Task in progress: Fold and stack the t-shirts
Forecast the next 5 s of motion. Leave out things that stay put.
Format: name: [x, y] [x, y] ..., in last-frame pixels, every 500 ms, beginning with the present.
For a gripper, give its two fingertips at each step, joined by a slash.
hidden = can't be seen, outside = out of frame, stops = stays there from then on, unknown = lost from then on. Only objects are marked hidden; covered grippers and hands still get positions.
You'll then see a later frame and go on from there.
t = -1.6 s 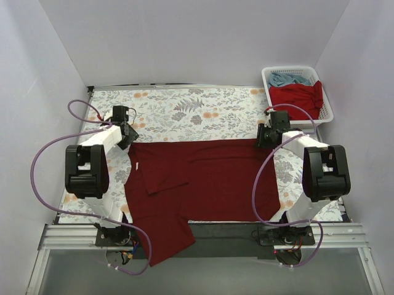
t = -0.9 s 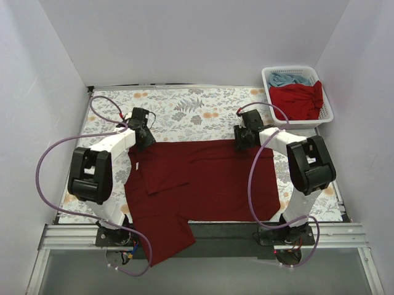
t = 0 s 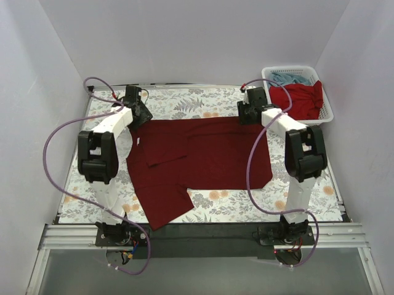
dark red t-shirt: [194, 160] [194, 160] [194, 160] [194, 160] [194, 160] [194, 160] [194, 158] [194, 154] [194, 146] stops
robot's left gripper: [137, 128]/[148, 121] [130, 174]/[140, 166] [131, 186]/[138, 180] [133, 188]/[136, 185] [135, 187]/[136, 186] [135, 186]/[136, 185] [135, 186]/[136, 185] [135, 166]/[136, 165] [133, 154]/[134, 153] [135, 151]/[136, 150] [135, 148]/[136, 147]
robot's right gripper: [240, 122]/[246, 121] [252, 153]/[259, 153] [253, 165]/[260, 165] [256, 166]/[263, 166] [265, 175]/[272, 176] [264, 180]/[270, 183] [266, 182]/[266, 182] [266, 165]/[266, 165] [265, 150]/[265, 150] stops

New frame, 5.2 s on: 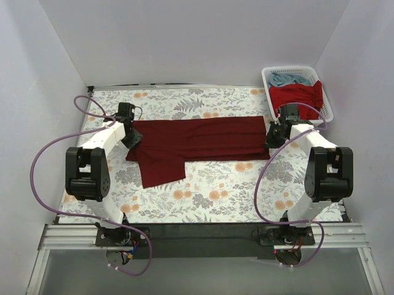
dark red t-shirt: [194, 143] [194, 143] [194, 143] [194, 143] [196, 142] [199, 140] [199, 140] [199, 140] [199, 140] [200, 147] [201, 152]
robot's left gripper: [135, 147]/[136, 146] [134, 148]/[141, 143] [138, 162]/[151, 154] [144, 187]/[152, 182] [149, 173]/[151, 172] [152, 123]/[153, 122] [150, 120]/[153, 118] [137, 130]/[149, 122] [133, 149]/[138, 145] [130, 166]/[134, 162] [130, 173]/[138, 165]
robot's right gripper: [265, 146]/[265, 146] [262, 147]/[267, 148] [259, 146]/[268, 149] [252, 153]/[261, 155] [251, 153]/[260, 155] [251, 148]/[260, 150] [253, 149]/[262, 151] [252, 147]/[260, 149] [252, 149]/[258, 151] [262, 154]/[266, 157] [259, 159]/[265, 161]

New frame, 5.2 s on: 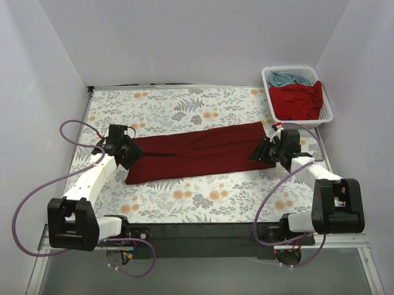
dark red t-shirt: [201, 154] [204, 157] [209, 161] stops
robot's left gripper: [135, 163]/[143, 156] [145, 181]/[152, 174] [144, 167]/[152, 161] [142, 152]/[148, 148] [144, 151]/[151, 147] [146, 152]/[153, 148] [146, 153]/[153, 148] [147, 149]/[152, 146] [148, 148]/[150, 147] [150, 138]/[151, 138] [152, 136]/[153, 135]
robot's right gripper: [249, 157]/[255, 159] [258, 160]/[263, 163] [246, 155]/[251, 156] [200, 137]/[203, 137] [185, 141]/[188, 141] [184, 141]/[187, 141] [184, 142]/[184, 142] [183, 142]/[183, 142] [183, 142]/[183, 142] [187, 143]/[187, 143] [190, 138]/[190, 138]

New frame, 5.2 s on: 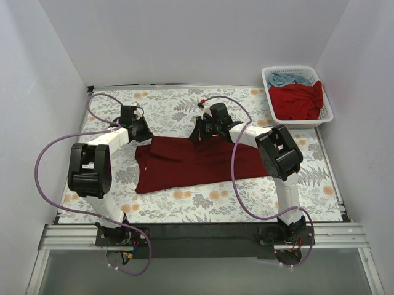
robot's left gripper: [153, 136]/[154, 136] [155, 133]/[156, 132] [159, 133]/[160, 133] [158, 131]/[159, 130] [156, 136]/[157, 135] [154, 147]/[155, 147] [154, 155]/[155, 155] [152, 161]/[158, 158] [150, 167]/[157, 163] [146, 174]/[148, 172] [148, 144]/[151, 141]
robot's right gripper: [190, 138]/[190, 138] [192, 139]/[192, 139] [194, 138]/[194, 138] [194, 137]/[194, 137] [195, 144]/[195, 144] [195, 149]/[195, 149] [194, 158]/[194, 158] [191, 163]/[192, 162] [197, 172]/[199, 169] [234, 168]/[240, 165] [219, 185]/[224, 183]

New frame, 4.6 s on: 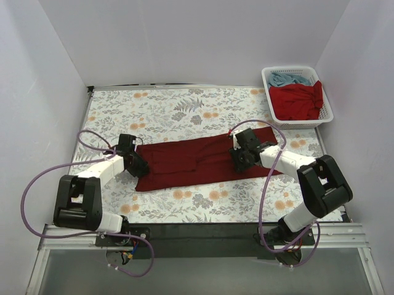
dark red t-shirt: [209, 160] [205, 167] [204, 168] [204, 167] [219, 156] [225, 151] [224, 149] [219, 152] [215, 154] stops
robot's left gripper: [146, 173]/[148, 170] [148, 140]/[151, 137] [127, 129]/[136, 122] [133, 158]/[146, 150] [135, 155]/[150, 148] [138, 153]/[153, 147] [140, 154]/[155, 148] [140, 155]/[155, 149] stops
robot's right gripper: [235, 169]/[241, 167] [216, 191]/[221, 188] [180, 158]/[184, 154] [165, 156]/[168, 154] [191, 122]/[195, 121] [207, 128]/[212, 127] [219, 194]/[221, 193] [194, 206]/[195, 205] [210, 170]/[214, 167] [220, 164]/[225, 162] [220, 164]/[223, 164]

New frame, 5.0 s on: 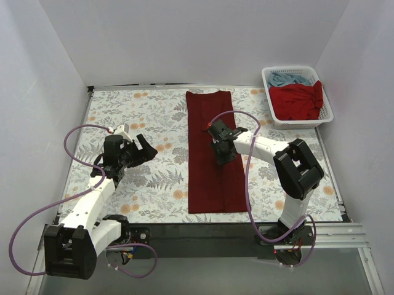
robot's left gripper: [142, 157]/[157, 151] [143, 157]/[158, 151] [143, 157]/[158, 151] [145, 159]/[159, 153] [161, 173]/[175, 168] [172, 194]/[189, 189] [177, 203]/[196, 200] [178, 205]/[197, 203] [180, 207]/[195, 206] [186, 209]/[193, 209] [189, 212]/[190, 212]
robot's right gripper: [220, 164]/[223, 164] [222, 165]/[222, 165] [221, 164]/[221, 164] [219, 166]/[220, 166] [224, 184]/[226, 183] [239, 193]/[244, 192] [244, 204]/[249, 204] [243, 208]/[247, 208] [245, 208]/[245, 208] stops

